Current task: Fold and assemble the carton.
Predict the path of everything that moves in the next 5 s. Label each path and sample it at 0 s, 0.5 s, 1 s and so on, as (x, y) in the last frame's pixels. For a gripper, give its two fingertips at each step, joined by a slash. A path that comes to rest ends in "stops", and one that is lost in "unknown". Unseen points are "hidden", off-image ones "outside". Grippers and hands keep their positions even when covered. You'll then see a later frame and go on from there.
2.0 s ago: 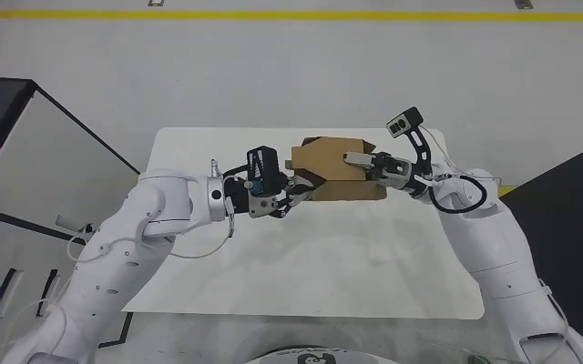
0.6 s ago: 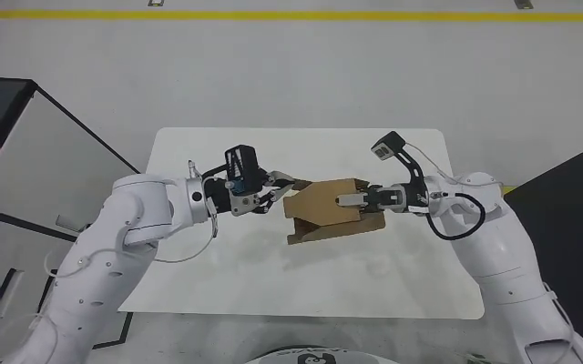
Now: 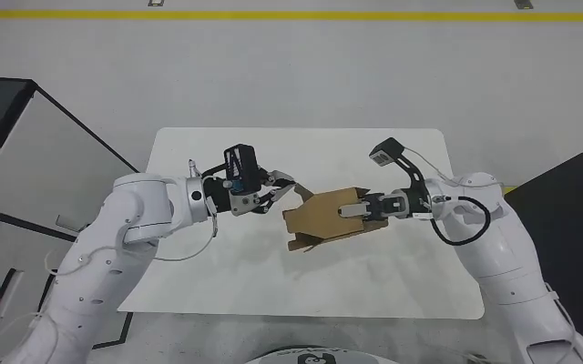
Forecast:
brown cardboard carton: (333, 217) (332, 221) (332, 224) (332, 221) (335, 214) (337, 207) (340, 199) (342, 200) (347, 196) (348, 190) (343, 191)
robot's left gripper: (296, 183)/(296, 183) (302, 188)/(302, 188) (304, 189)/(304, 189) (305, 189)/(305, 190) (303, 186)/(303, 187) (298, 180)/(298, 181) (288, 174)/(288, 175) (275, 170)/(275, 171) (272, 170)/(272, 170) (264, 165)/(264, 166) (286, 182)/(286, 182)
robot's right gripper: (338, 214)/(337, 214) (336, 219)/(335, 219) (334, 221)/(334, 221) (335, 219)/(334, 219) (334, 220)/(334, 220) (338, 215)/(337, 215) (348, 200)/(348, 200) (356, 198)/(356, 199) (356, 195)/(356, 195) stops

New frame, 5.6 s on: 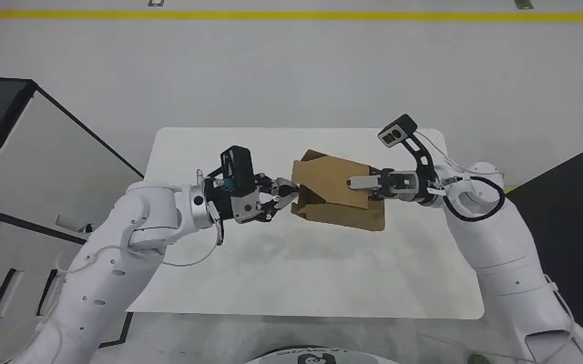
brown cardboard carton: (338, 191) (338, 191) (337, 192) (349, 183) (343, 187) (339, 189) (339, 188) (346, 179) (340, 178) (340, 180) (343, 186)
robot's left gripper: (302, 191)/(302, 191) (309, 193)/(309, 193) (314, 193)/(314, 194) (297, 175)/(297, 176) (314, 195)/(314, 196) (322, 202)/(322, 203) (312, 188)/(312, 189) (303, 184)/(303, 185) (310, 191)/(310, 192) (314, 192)/(314, 193) (293, 175)/(293, 176)
robot's right gripper: (345, 187)/(345, 187) (340, 185)/(340, 185) (336, 188)/(335, 189) (357, 179)/(357, 179) (350, 182)/(349, 182) (341, 190)/(341, 190) (346, 186)/(346, 186) (354, 177)/(354, 177) (345, 171)/(344, 172) (347, 185)/(346, 185) (359, 176)/(359, 176)

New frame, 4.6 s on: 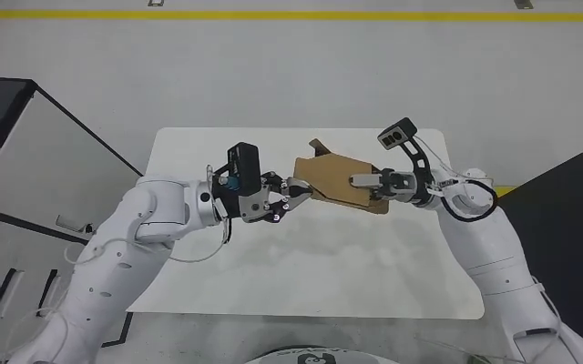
brown cardboard carton: (340, 180) (343, 188) (343, 191) (339, 192) (348, 185) (346, 184) (342, 186) (339, 190) (337, 194) stops
robot's left gripper: (314, 192)/(314, 193) (293, 176)/(293, 177) (319, 196)/(319, 197) (328, 201)/(328, 202) (316, 185)/(316, 186) (310, 190)/(310, 191) (314, 194)/(314, 195) (321, 205)/(321, 205) stops
robot's right gripper: (347, 184)/(346, 184) (360, 178)/(359, 179) (350, 189)/(350, 189) (344, 189)/(343, 189) (355, 183)/(354, 183) (354, 172)/(353, 172) (350, 183)/(349, 184) (345, 191)/(345, 191) stops

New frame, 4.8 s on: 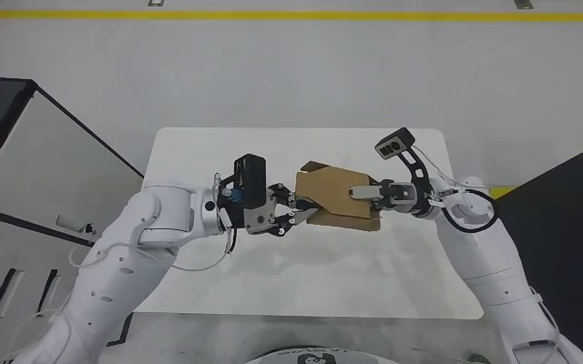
brown cardboard carton: (339, 197) (339, 196) (338, 198) (340, 203) (343, 207) (343, 210) (341, 214) stops
robot's left gripper: (322, 207)/(322, 208) (321, 206)/(322, 207) (318, 201)/(318, 201) (288, 183)/(288, 183) (288, 183)/(288, 184) (296, 181)/(296, 181) (311, 194)/(311, 195) (320, 206)/(320, 206) (320, 204)/(320, 204) (313, 195)/(313, 196) (319, 207)/(319, 208)
robot's right gripper: (346, 196)/(346, 197) (348, 195)/(347, 196) (346, 198)/(346, 198) (363, 193)/(362, 193) (361, 189)/(361, 190) (349, 202)/(349, 203) stops

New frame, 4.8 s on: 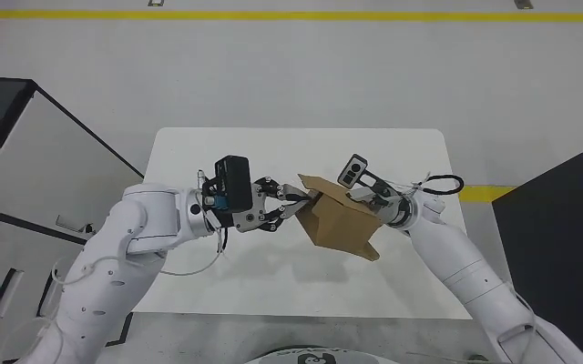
robot's left gripper: (313, 198)/(313, 199) (308, 193)/(308, 194) (293, 183)/(294, 184) (302, 192)/(302, 193) (304, 180)/(304, 181) (318, 195)/(318, 196) (328, 199)/(328, 199) (332, 203)/(332, 204) (329, 196)/(329, 197) (328, 193)/(328, 193) (333, 204)/(333, 204)

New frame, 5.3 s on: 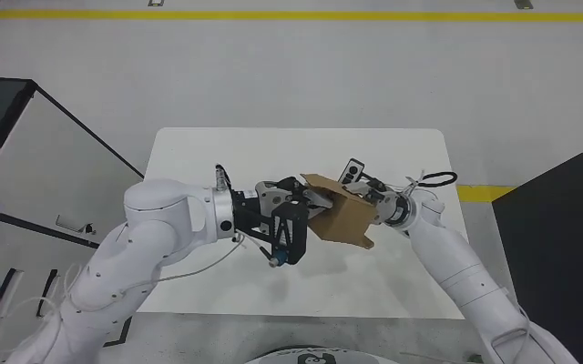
robot's left gripper: (332, 198)/(332, 199) (336, 207)/(336, 207) (320, 189)/(320, 189) (296, 169)/(296, 170) (319, 188)/(319, 189) (330, 201)/(330, 202) (331, 200)/(331, 200) (331, 200)/(331, 200) (336, 207)/(336, 207) (340, 208)/(340, 209) (343, 208)/(342, 209)
robot's right gripper: (341, 195)/(341, 196) (342, 195)/(342, 196) (347, 193)/(346, 194) (347, 195)/(346, 196) (341, 201)/(341, 202) (354, 196)/(353, 197) (354, 200)/(353, 201) (358, 199)/(357, 199) (361, 197)/(360, 198) (359, 197)/(358, 197) (355, 198)/(354, 199)

